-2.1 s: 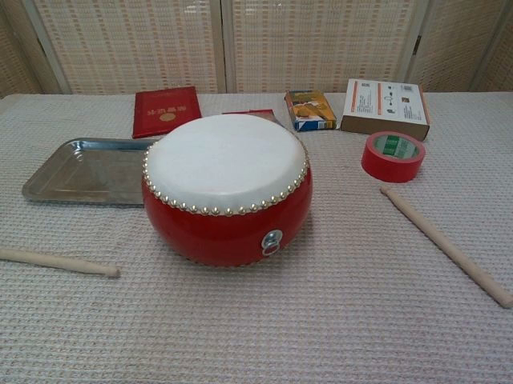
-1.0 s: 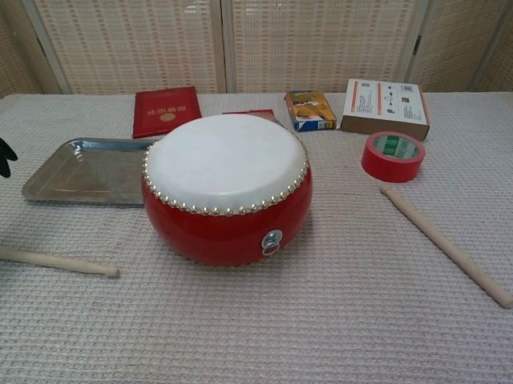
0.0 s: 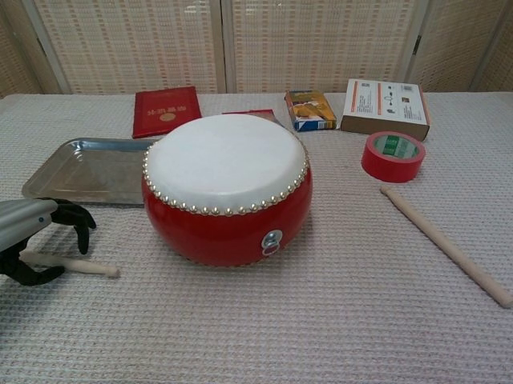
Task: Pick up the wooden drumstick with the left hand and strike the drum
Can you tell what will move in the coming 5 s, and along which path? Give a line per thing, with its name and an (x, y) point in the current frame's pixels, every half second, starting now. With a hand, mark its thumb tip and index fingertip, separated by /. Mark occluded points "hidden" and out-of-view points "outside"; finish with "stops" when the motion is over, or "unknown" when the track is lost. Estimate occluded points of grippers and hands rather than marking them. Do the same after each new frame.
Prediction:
wooden drumstick: (26, 257) (26, 257) (33, 256) (62, 244) (51, 209) (42, 197) (35, 213) (33, 221) (48, 223) (56, 229) (60, 231)
left robot hand: (63, 269)/(83, 253) (65, 270)/(79, 258) (65, 271)/(80, 260) (63, 257)/(74, 249) (45, 212)/(48, 194) (10, 180)/(18, 160) (16, 185)/(24, 170) (46, 167)/(43, 149) (65, 181)/(67, 164) (91, 206)/(91, 185) (95, 241)/(103, 209)

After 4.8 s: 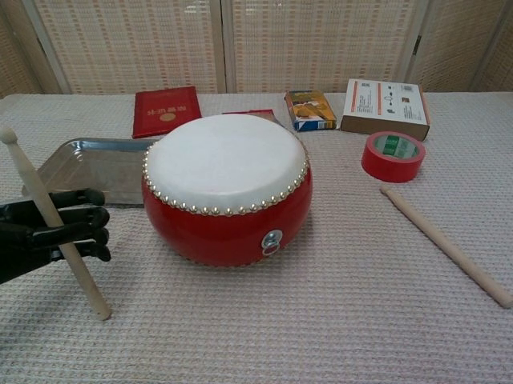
wooden drumstick: (59, 228) (61, 235) (62, 238) (52, 249) (74, 244) (87, 240) (66, 188) (77, 102) (132, 122) (144, 96) (146, 111)
left robot hand: (93, 228)/(103, 200) (98, 260)/(105, 223) (104, 284)/(93, 252) (111, 311)/(89, 284) (116, 325)/(78, 299) (87, 319)/(64, 291) (65, 264)/(39, 239) (61, 168)/(37, 143) (87, 150)/(79, 133) (96, 132)/(87, 110) (98, 142)/(91, 121)

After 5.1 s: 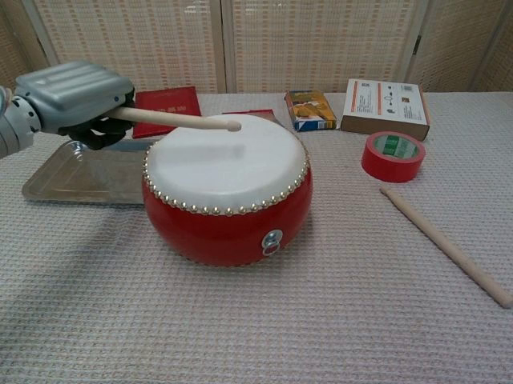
wooden drumstick: (147, 117) (144, 121) (144, 102) (144, 113) (143, 102) (141, 101) (139, 112) (139, 100) (139, 121) (107, 94) (116, 113)
left robot hand: (99, 146)/(92, 126) (97, 148)/(91, 130) (99, 139)/(92, 117) (98, 144)/(92, 123) (97, 135)/(90, 115) (96, 136)/(88, 115) (93, 144)/(86, 123) (93, 138)/(86, 116) (92, 150)/(87, 130) (73, 129)/(68, 108) (76, 138)/(76, 120)

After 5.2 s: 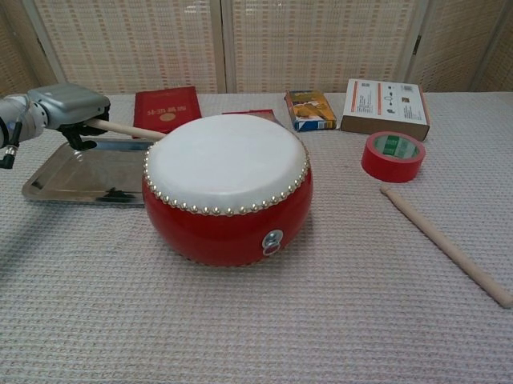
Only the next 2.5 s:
wooden drumstick: (128, 130) (142, 152) (151, 149) (152, 157) (152, 170) (154, 166)
left robot hand: (81, 148)/(85, 132) (99, 156)/(124, 132) (103, 162)/(138, 119) (67, 144)/(98, 92) (22, 121)/(46, 62) outside

